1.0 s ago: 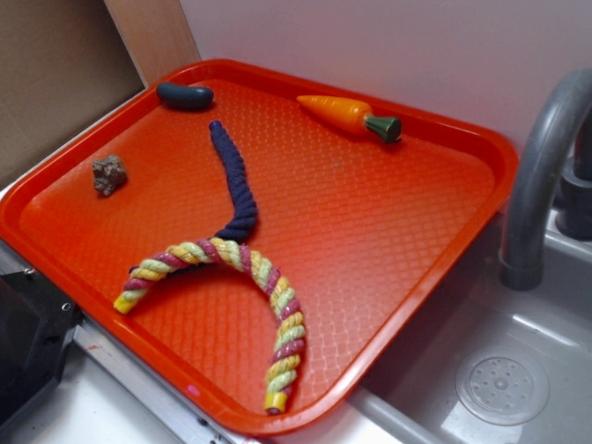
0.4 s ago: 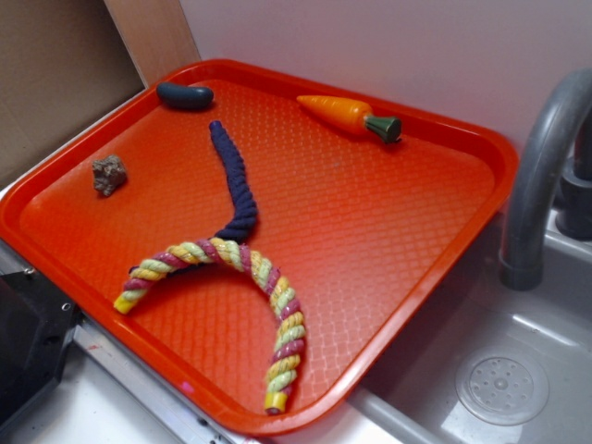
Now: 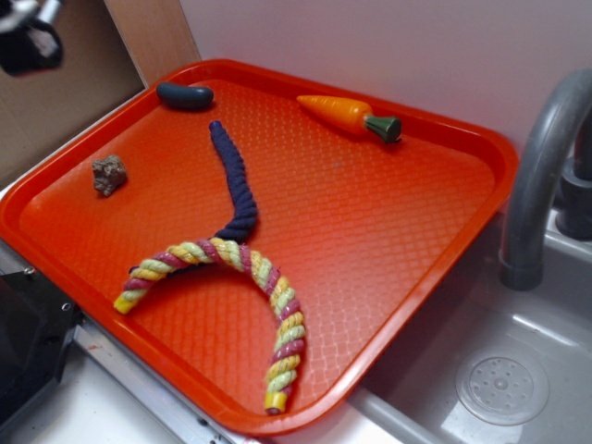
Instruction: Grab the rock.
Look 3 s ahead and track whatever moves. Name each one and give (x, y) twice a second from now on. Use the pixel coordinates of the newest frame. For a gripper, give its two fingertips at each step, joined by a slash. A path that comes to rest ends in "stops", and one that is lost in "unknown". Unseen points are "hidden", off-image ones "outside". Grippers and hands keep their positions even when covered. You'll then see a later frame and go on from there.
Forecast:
small brown rock: (109, 175) (109, 175) (109, 175) (109, 175) (112, 157) (115, 134) (119, 112)
robot's right gripper: outside/(42, 55) (58, 113)/(128, 94) (82, 141)/(147, 129) (80, 161)/(143, 153) (101, 167)/(155, 161) (106, 175)/(146, 171) (121, 136)/(162, 137)

